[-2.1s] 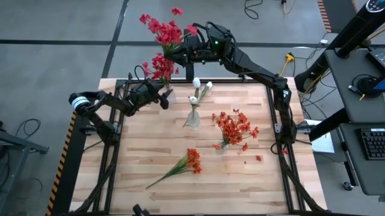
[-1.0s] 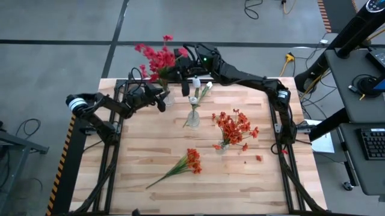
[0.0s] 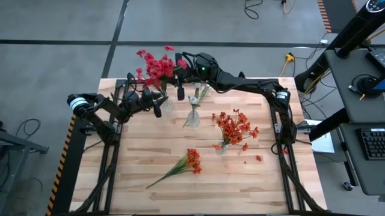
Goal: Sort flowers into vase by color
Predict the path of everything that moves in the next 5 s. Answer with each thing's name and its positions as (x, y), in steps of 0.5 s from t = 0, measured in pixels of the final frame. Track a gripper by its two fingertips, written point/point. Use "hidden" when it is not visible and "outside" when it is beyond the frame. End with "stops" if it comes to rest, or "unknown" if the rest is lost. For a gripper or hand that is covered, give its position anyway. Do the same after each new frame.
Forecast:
pink flower bunch: (161, 69) (165, 63) (165, 62) (164, 65) (162, 68) (161, 70) (161, 72) (161, 73) (161, 74) (161, 74) (159, 71)

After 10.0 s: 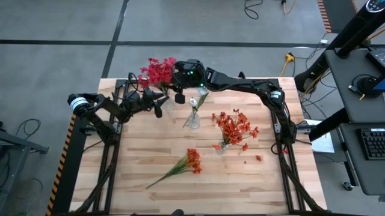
robot's right gripper: (164, 87)/(164, 84) (164, 88)/(165, 80) (164, 84)/(165, 75) (162, 83)/(163, 76) (161, 80)/(162, 76) (162, 79)/(162, 78) (163, 80)/(163, 79) (164, 81)/(164, 80) (165, 83)/(165, 82) stops

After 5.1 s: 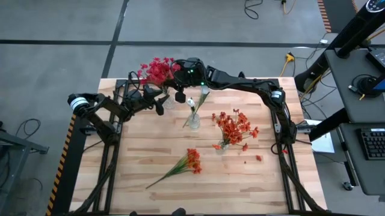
robot's right gripper: (165, 85)/(165, 84) (165, 83)/(165, 82) (165, 85)/(166, 80) (168, 83)/(169, 76) (164, 82)/(165, 75) (163, 83)/(164, 76) (160, 83)/(161, 77) (161, 80)/(161, 78) (161, 80)/(162, 79) (163, 81)/(163, 80) (164, 83)/(164, 82)

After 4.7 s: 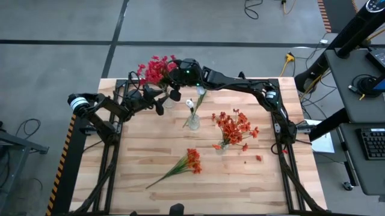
robot's left gripper: (166, 91)/(169, 96) (166, 91)/(169, 96) (166, 91)/(169, 96) (166, 91)/(170, 96) (165, 91)/(170, 97) (164, 91)/(168, 97) (163, 91)/(168, 97) (163, 91)/(168, 97) (163, 91)/(168, 97) (162, 98)/(166, 105) (166, 119)/(168, 126)
robot's right gripper: (163, 82)/(163, 81) (164, 83)/(164, 82) (164, 84)/(164, 80) (164, 85)/(165, 79) (165, 83)/(167, 77) (166, 84)/(167, 77) (167, 83)/(169, 75) (169, 82)/(171, 74) (171, 79)/(173, 71) (181, 75)/(182, 67) (198, 99)/(198, 89)

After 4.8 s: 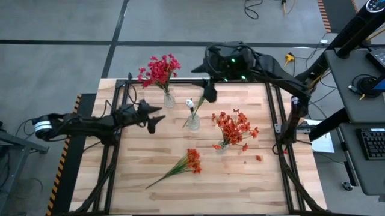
orange flower bunch with green stems: (182, 166) (183, 167) (183, 167) (183, 167) (180, 167) (180, 168) (181, 170) (182, 171) (183, 168) (188, 184) (194, 202)
robot's left gripper: (163, 110)/(166, 117) (162, 133)/(164, 142) (166, 153)/(168, 163) (171, 163)/(173, 171) (168, 161)/(169, 170) (166, 164)/(167, 175) (166, 172)/(167, 181) (167, 175)/(167, 175) (168, 172)/(168, 172) (174, 193)/(174, 193) (186, 193)/(186, 193)
robot's right gripper: (190, 84)/(191, 74) (212, 111)/(212, 102) (229, 124)/(229, 116) (240, 129)/(240, 120) (241, 134)/(241, 126) (243, 141)/(244, 132) (243, 152)/(244, 143) (243, 159)/(243, 149) (246, 181)/(244, 169) (226, 192)/(227, 181) (203, 193)/(205, 182)

